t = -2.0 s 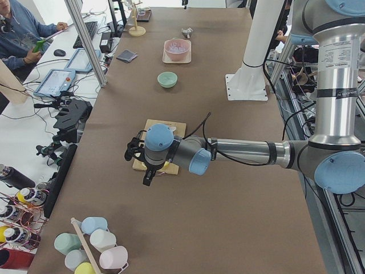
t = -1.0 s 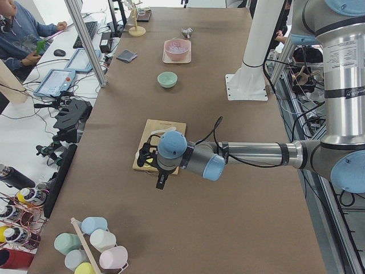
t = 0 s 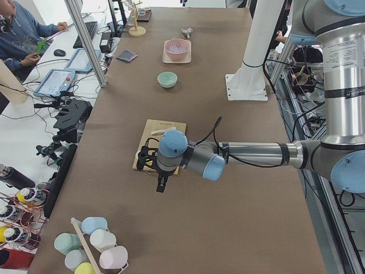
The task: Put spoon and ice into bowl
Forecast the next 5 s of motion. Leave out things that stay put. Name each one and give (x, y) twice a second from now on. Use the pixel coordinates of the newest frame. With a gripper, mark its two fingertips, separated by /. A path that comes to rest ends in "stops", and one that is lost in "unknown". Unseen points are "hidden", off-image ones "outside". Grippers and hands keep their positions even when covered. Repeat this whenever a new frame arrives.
white spoon: (164, 131) hidden hidden hidden hidden hidden (163, 131) (164, 114) (166, 94) (166, 78) (164, 74)
robot's left gripper: (160, 187)/(165, 167) (159, 181)/(165, 162) (156, 160)/(161, 143) (158, 150)/(162, 137) (158, 139)/(160, 127) (160, 136)/(160, 126) (161, 135)/(161, 130) (161, 124)/(161, 123) (164, 94)/(164, 94) (166, 77)/(166, 76) (161, 71)/(161, 70)
robot's right gripper: (184, 7)/(181, 3) (183, 7)/(181, 4) (182, 9)/(180, 6) (179, 12)/(177, 9) (175, 17)/(174, 14) (174, 22)/(173, 19) (174, 24)/(173, 21) (174, 25)/(173, 22) (175, 32)/(174, 28) (177, 41)/(177, 37) (178, 44)/(178, 40)

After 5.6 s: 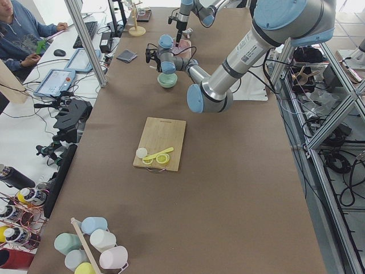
white spoon: (161, 69) (162, 74) (163, 78) (163, 78) (163, 78) (163, 78) hidden hidden (164, 78) stops
robot's left gripper: (158, 70)/(158, 69) (158, 72)/(158, 63) (159, 72)/(159, 61) (159, 72)/(159, 61) (158, 72)/(158, 60) (154, 69)/(155, 56) (147, 87)/(149, 73) (146, 94)/(148, 80) (143, 100)/(145, 86) (134, 131)/(137, 116) (151, 170)/(156, 153)
robot's right gripper: (177, 47)/(178, 43) (176, 49)/(177, 45) (174, 50)/(176, 47) (173, 51)/(175, 48) (174, 51)/(174, 49) (172, 46)/(172, 45) (168, 53)/(169, 52) (166, 68)/(167, 67) (165, 66)/(169, 62) (164, 39)/(166, 35) (177, 13)/(176, 8)

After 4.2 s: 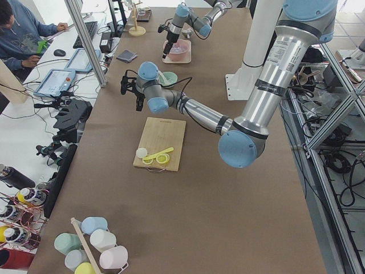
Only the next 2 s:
robot's left gripper: (138, 109)/(140, 95) (137, 149)/(141, 133) (159, 181)/(164, 163) (164, 199)/(169, 180) (164, 189)/(166, 169)
robot's right gripper: (164, 58)/(167, 54) (168, 26)/(169, 22) (180, 8)/(179, 3) (186, 5)/(184, 1) (188, 7)/(186, 2)

